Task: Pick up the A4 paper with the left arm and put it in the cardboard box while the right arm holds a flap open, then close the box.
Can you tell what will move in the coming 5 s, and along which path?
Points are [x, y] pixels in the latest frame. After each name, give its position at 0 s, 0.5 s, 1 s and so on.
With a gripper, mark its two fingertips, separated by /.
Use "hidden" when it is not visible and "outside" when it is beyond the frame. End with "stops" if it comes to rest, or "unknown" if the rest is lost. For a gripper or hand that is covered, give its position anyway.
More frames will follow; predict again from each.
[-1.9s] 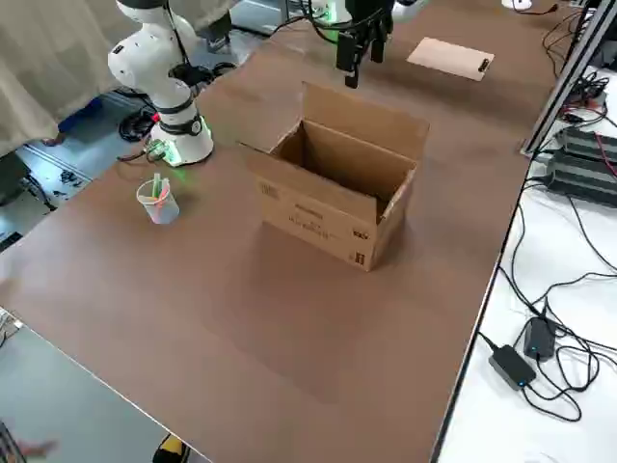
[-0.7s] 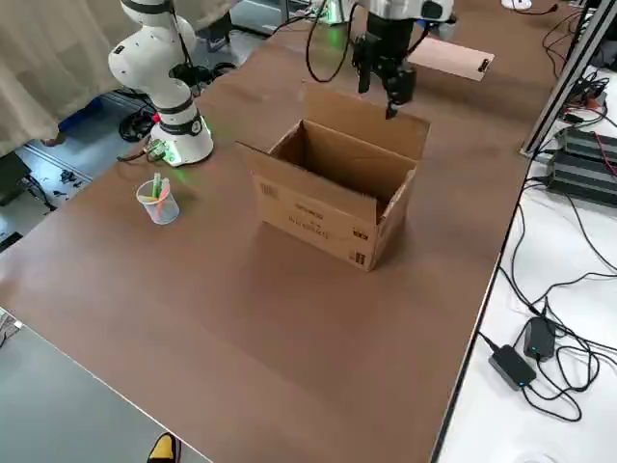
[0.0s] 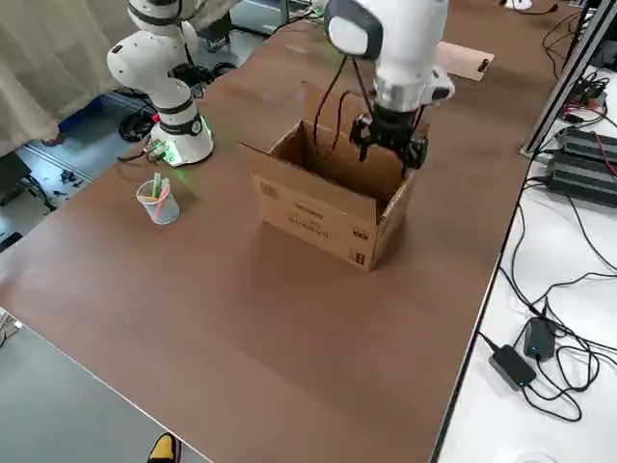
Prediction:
brown cardboard box: [335, 181] [335, 181] [335, 181] [335, 181] [335, 181] [335, 181] [334, 182] [333, 183] [333, 178] [346, 151] [367, 111]
white A4 paper: [450, 59] [450, 59] [450, 59] [450, 59] [450, 59] [453, 60] [453, 60] [453, 60] [453, 60] [455, 54] [458, 46]
left gripper: [405, 176]/[362, 161] [402, 201]/[360, 185] [399, 222]/[359, 205] [398, 228]/[362, 212] [397, 234]/[365, 219] [395, 235]/[369, 222] [390, 235]/[373, 226] [385, 234]/[377, 229] [389, 223]/[385, 220] [401, 187]/[397, 184] [415, 138]/[411, 135]
right gripper: outside outside [475, 51]/[498, 57] [476, 56]/[497, 62] [477, 62]/[497, 67] [480, 64]/[494, 68] [480, 65]/[494, 68] [480, 65]/[494, 68] [482, 67]/[491, 70] [485, 63]/[490, 65] [488, 55]/[492, 57]

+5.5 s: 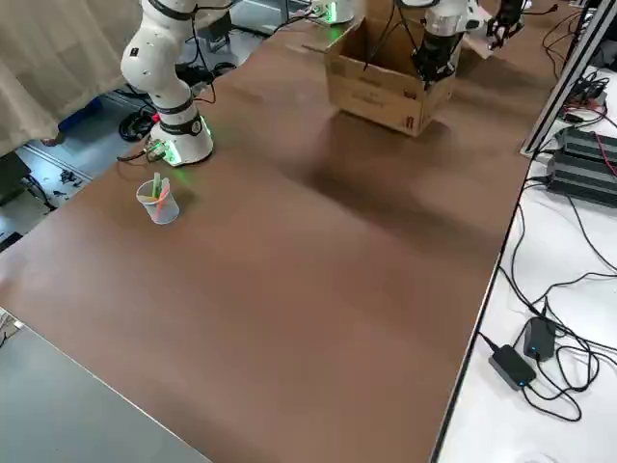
white A4 paper: [461, 37] hidden hidden hidden hidden hidden hidden hidden hidden [410, 23] [420, 31]
left gripper: [429, 89]/[425, 87] [430, 85]/[426, 83] [432, 85]/[428, 83] [434, 87]/[430, 85] [437, 89]/[433, 87] [450, 83]/[440, 73] [463, 76]/[447, 60] [439, 95]/[434, 74] [406, 119]/[415, 96] [373, 143]/[397, 117] [354, 124]/[384, 98]
right gripper: [490, 46]/[494, 48] outside outside outside outside outside outside outside outside [445, 40]/[450, 41] [446, 43]/[451, 45]

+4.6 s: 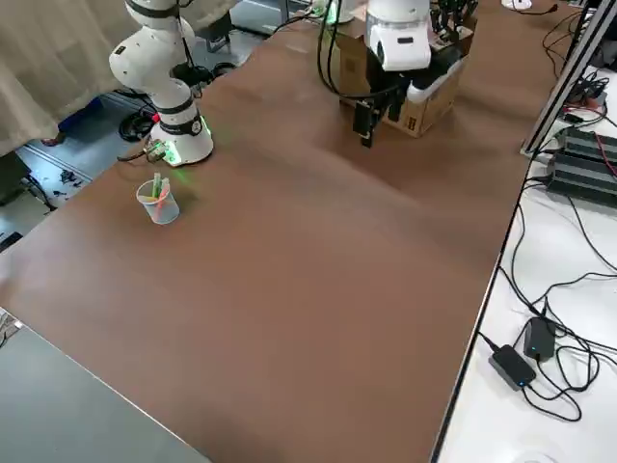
white A4 paper: [410, 23] [422, 33] [419, 41] [416, 50] [419, 52] [419, 54] [417, 55] [415, 56] [413, 58] [412, 61] [412, 65]
left gripper: [366, 148]/[393, 122] [351, 118]/[382, 93] [346, 110]/[375, 85] [340, 102]/[368, 78] [342, 103]/[368, 79] stops
right gripper: [445, 40]/[450, 41] [446, 44]/[451, 46] [445, 55]/[450, 57] [443, 67]/[448, 68] [446, 67]/[451, 69] [445, 68]/[450, 70] [441, 68]/[445, 70] [436, 68]/[441, 70] [434, 69]/[439, 71] [433, 70]/[440, 72] [434, 73]/[444, 72]

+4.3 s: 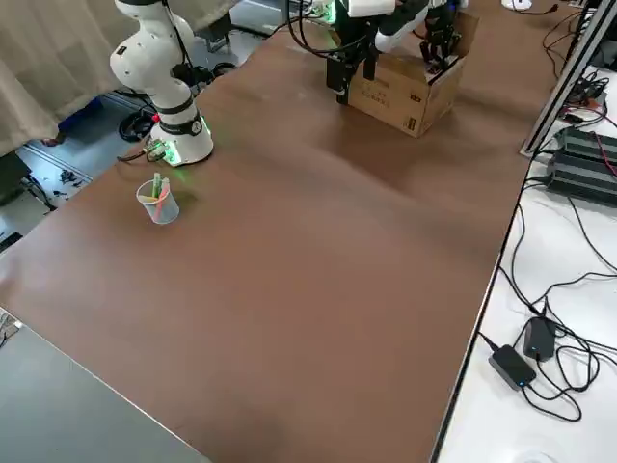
brown cardboard box: [400, 71] [402, 72] [405, 73] [407, 73] [409, 75] stops
white A4 paper: [412, 60] [412, 63] [412, 67] [413, 70] [414, 72] [416, 74] [416, 74] [416, 74] [416, 74] hidden hidden
left gripper: [342, 104]/[369, 80] [344, 105]/[370, 81] [345, 107]/[370, 82] [346, 108]/[370, 83] [347, 114]/[371, 89] [348, 119]/[371, 96] [355, 112]/[376, 91] [366, 95]/[385, 78] [378, 79]/[393, 66] [383, 72]/[398, 60] [388, 64]/[403, 54]
right gripper: [433, 69]/[438, 71] [434, 72]/[443, 72] [434, 75]/[447, 73] [435, 77]/[452, 73] [430, 62]/[452, 60] [426, 47]/[452, 48] [429, 35]/[454, 36] [438, 23]/[458, 24] [446, 12]/[462, 13] [442, 24]/[455, 25] [437, 36]/[449, 38]

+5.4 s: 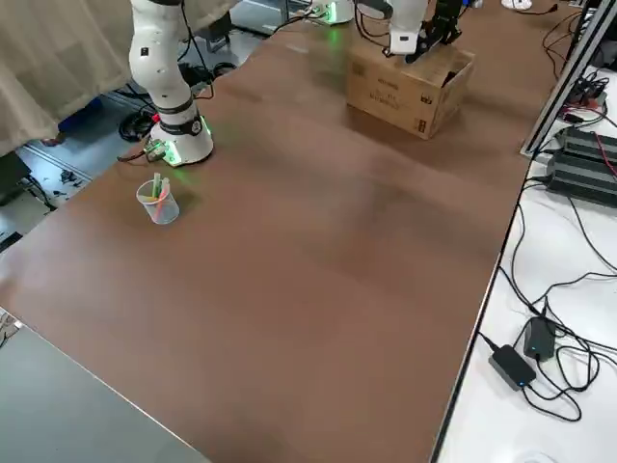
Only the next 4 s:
left gripper: [391, 58]/[407, 49] [391, 61]/[406, 52] [391, 65]/[406, 54] [390, 65]/[405, 54] [389, 65]/[404, 54] [391, 59]/[407, 46] [391, 51]/[413, 34] [382, 57]/[411, 37] [365, 78]/[395, 55]
right gripper: [434, 46]/[443, 48] [446, 26]/[455, 27] [459, 5]/[466, 6] outside outside outside outside outside outside

